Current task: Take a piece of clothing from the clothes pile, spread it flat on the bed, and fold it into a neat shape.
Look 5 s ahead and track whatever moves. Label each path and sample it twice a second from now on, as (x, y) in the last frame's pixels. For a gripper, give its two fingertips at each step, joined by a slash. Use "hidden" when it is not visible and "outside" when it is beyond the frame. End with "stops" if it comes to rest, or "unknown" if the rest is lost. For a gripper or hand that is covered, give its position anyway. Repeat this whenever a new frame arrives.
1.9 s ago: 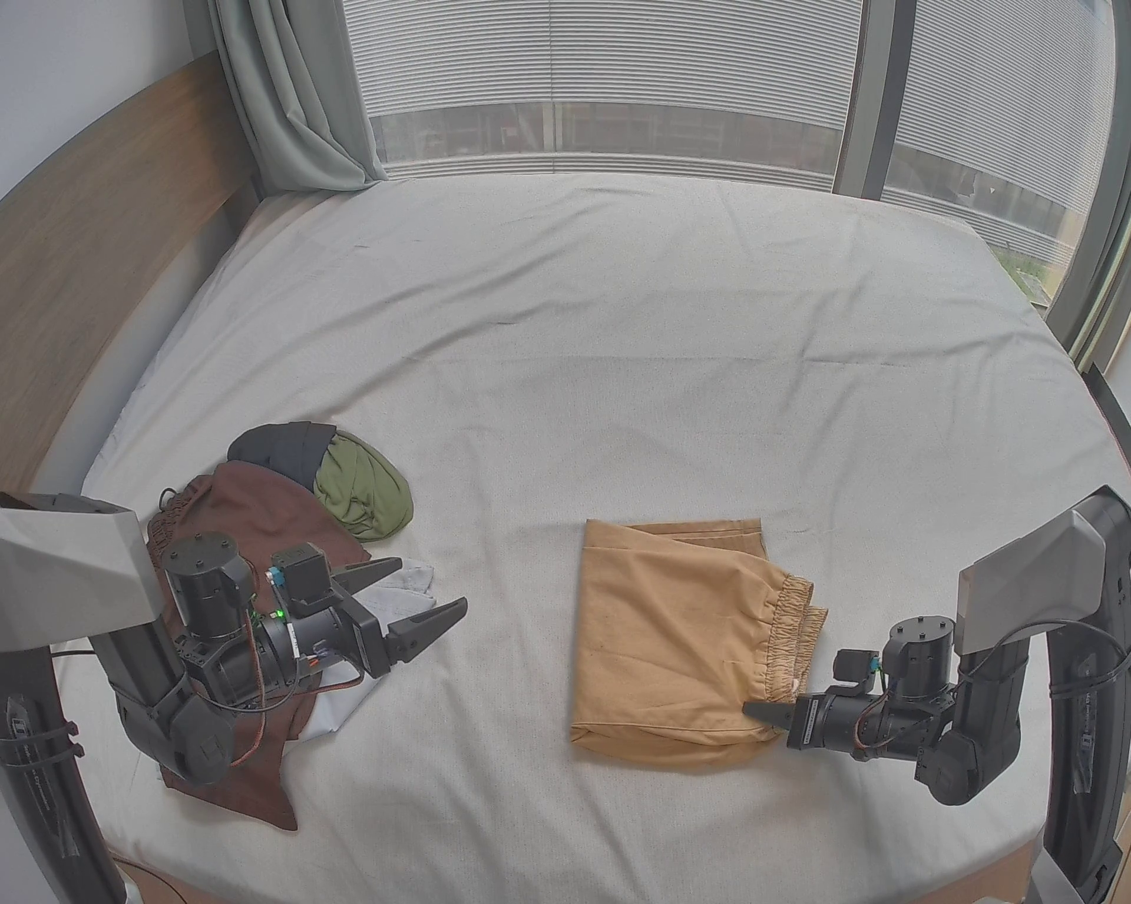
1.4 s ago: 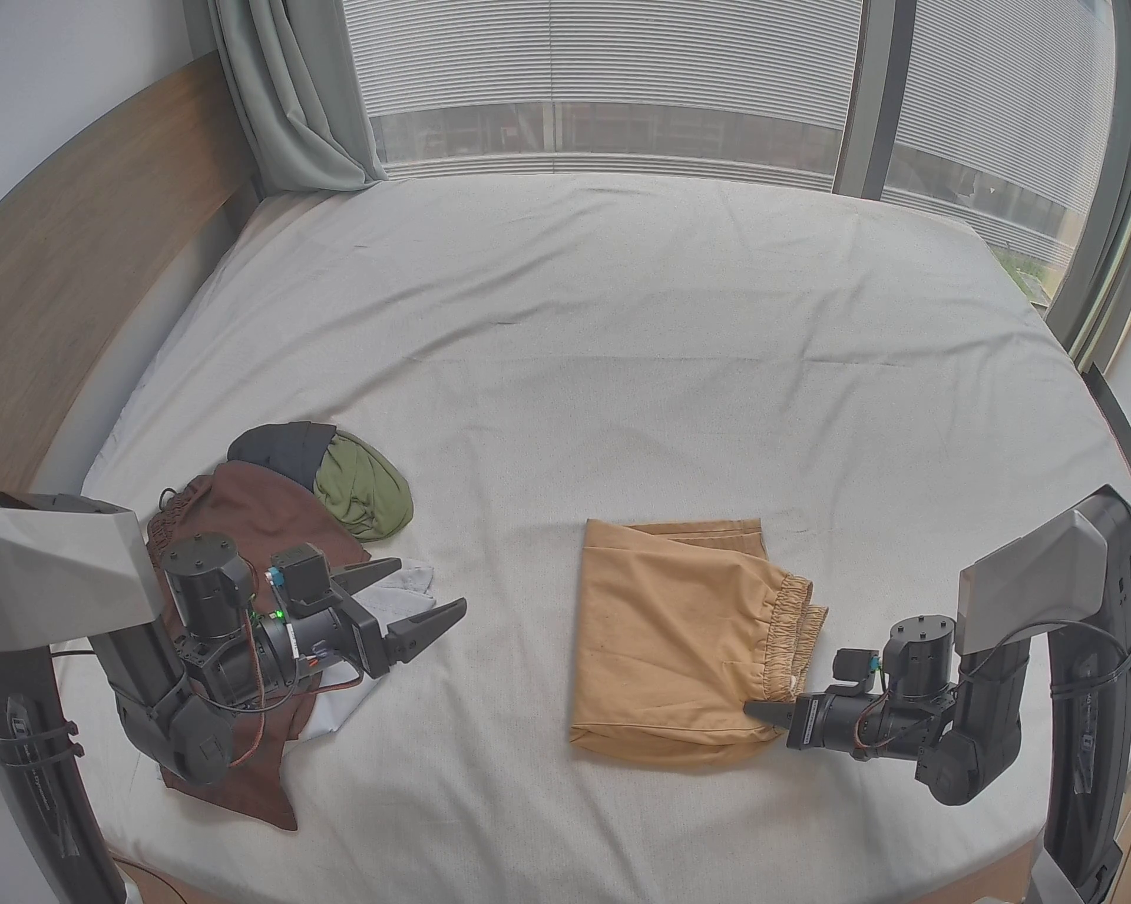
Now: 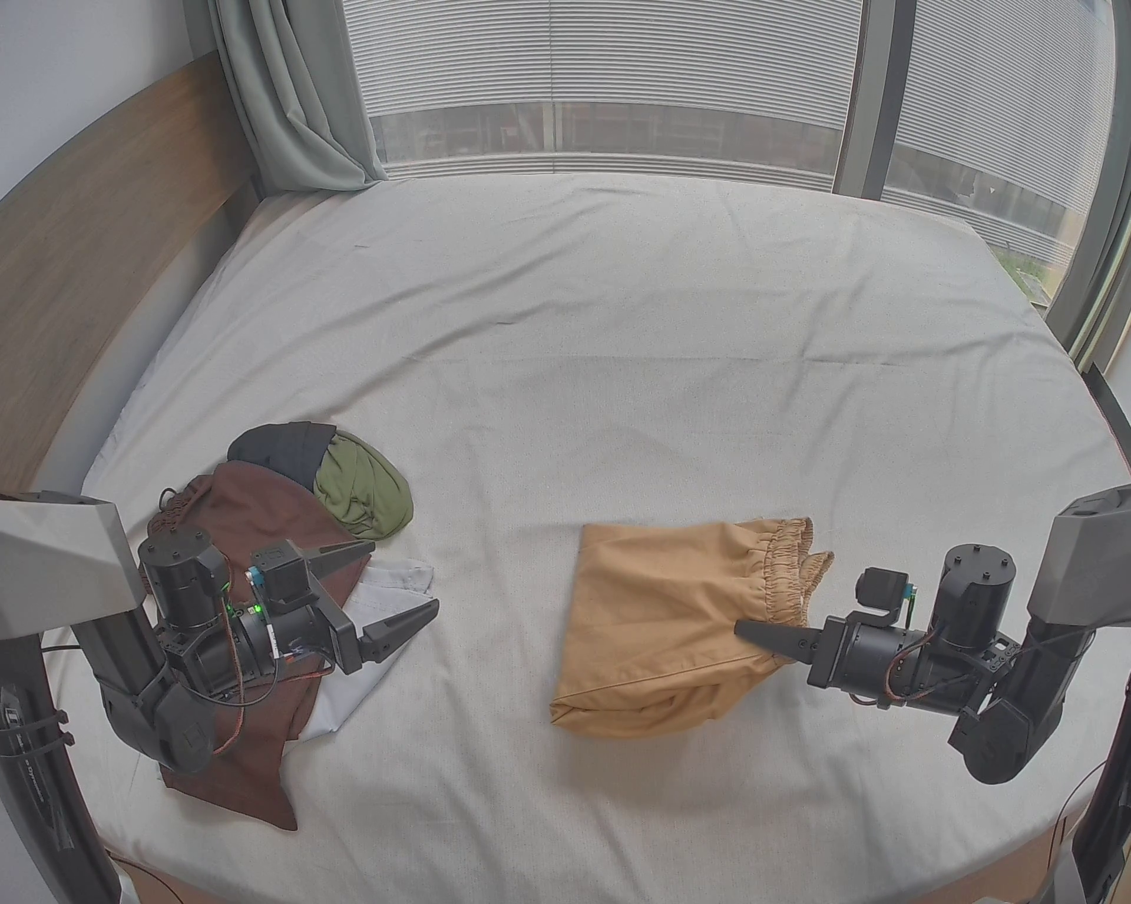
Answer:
tan folded shorts: (679, 620) (668, 607) (657, 584) (649, 526) (640, 487) (629, 435) (629, 440) (618, 391) (618, 434) (621, 493) (625, 505)
robot's right gripper: (739, 624)/(744, 624) (732, 588)/(737, 590) (718, 562)/(722, 564) (718, 480)/(720, 483) (701, 438)/(704, 443) (680, 385)/(683, 391) (670, 394)/(673, 400) (663, 333)/(667, 339) (656, 430)/(660, 434) (677, 511)/(682, 515) (670, 537)/(685, 547)

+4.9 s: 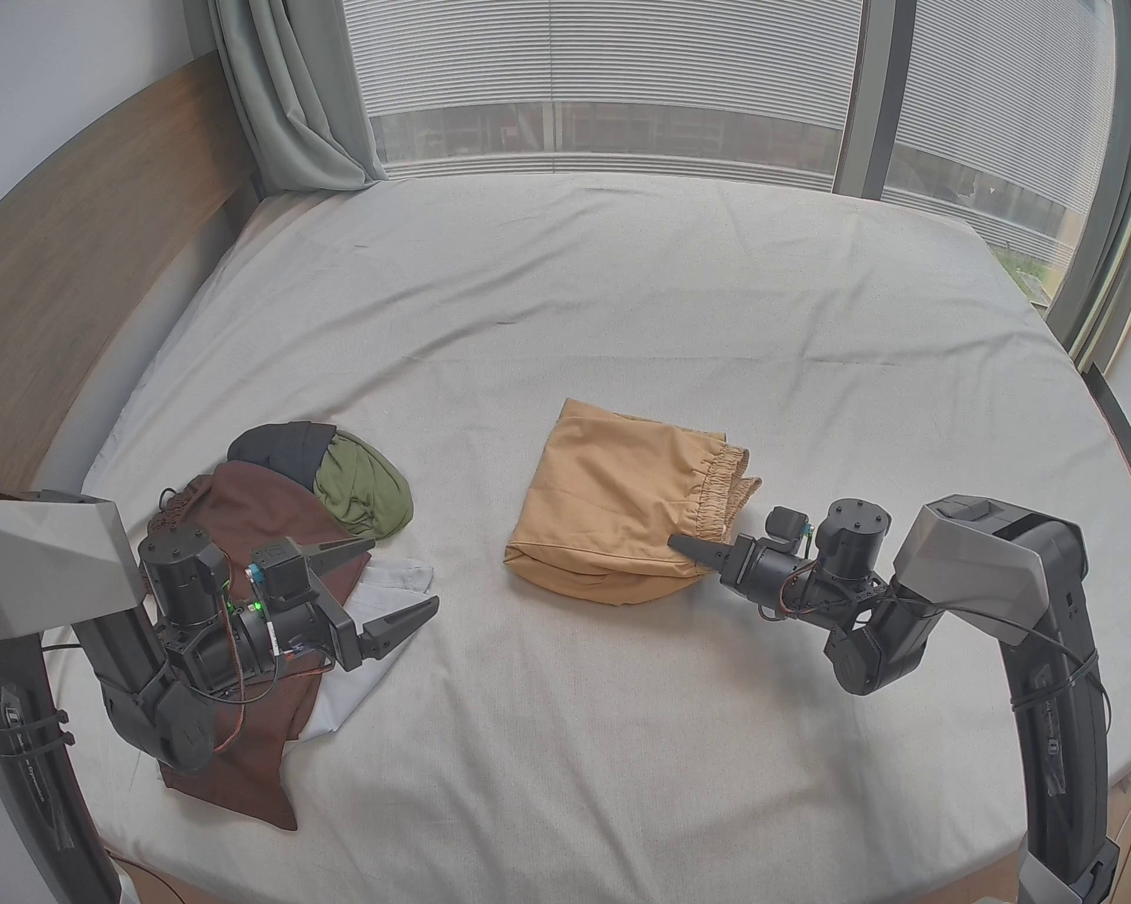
robot's left gripper: (375, 545)/(436, 603) (376, 544)/(436, 603) (378, 542)/(439, 601) (378, 541)/(438, 600) (378, 542)/(438, 602) (384, 542)/(445, 603) (376, 536)/(439, 606) (311, 569)/(381, 668) (208, 533)/(285, 620) (146, 596)/(219, 707) (112, 711)/(190, 827)
robot's right gripper: (673, 537)/(680, 542) (705, 532)/(732, 554) (723, 485)/(748, 508) (684, 492)/(711, 512) (677, 515)/(706, 534) (685, 501)/(713, 520) (733, 580)/(785, 544) (860, 592)/(915, 542) (998, 531)/(1040, 468) (1052, 655)/(1089, 572) (1083, 760)/(1129, 671)

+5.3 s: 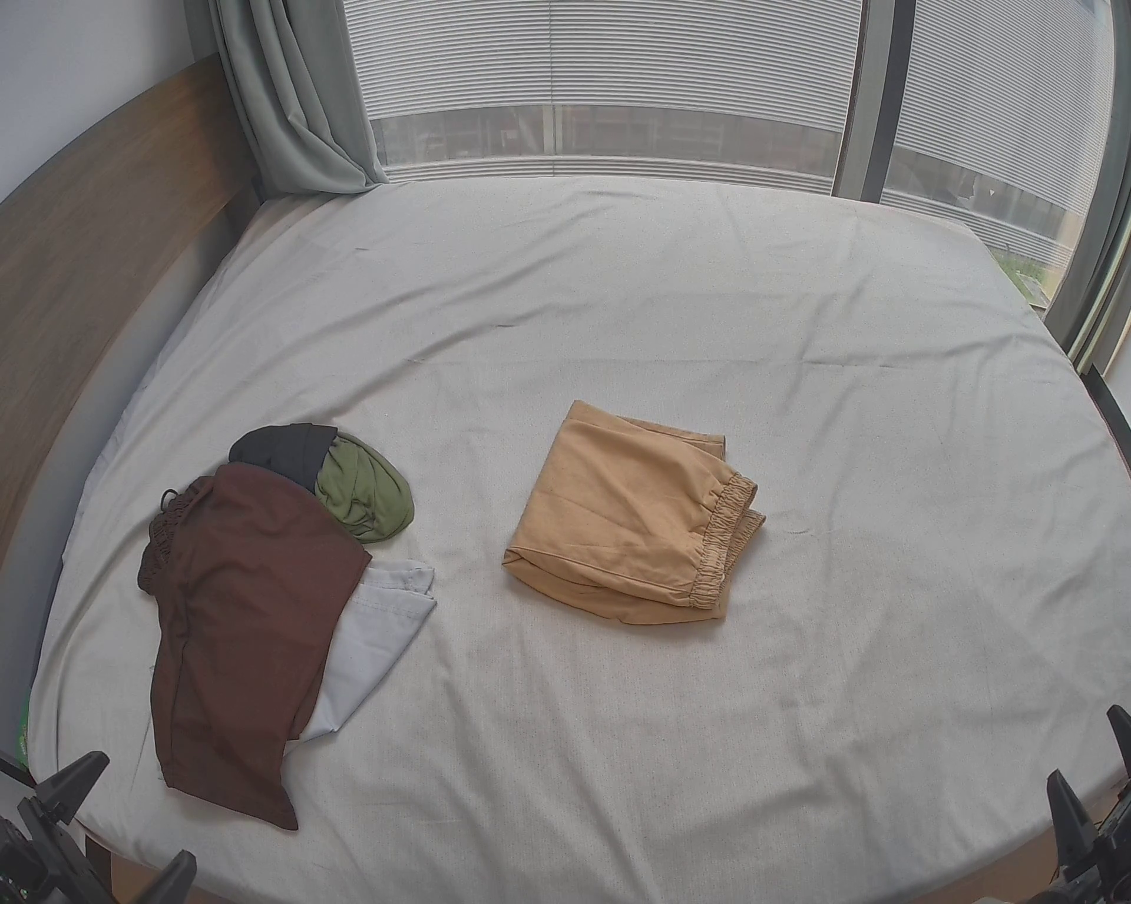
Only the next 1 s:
robot's left gripper: (106, 756)/(186, 852) (64, 752)/(143, 810) (46, 756)/(124, 796)

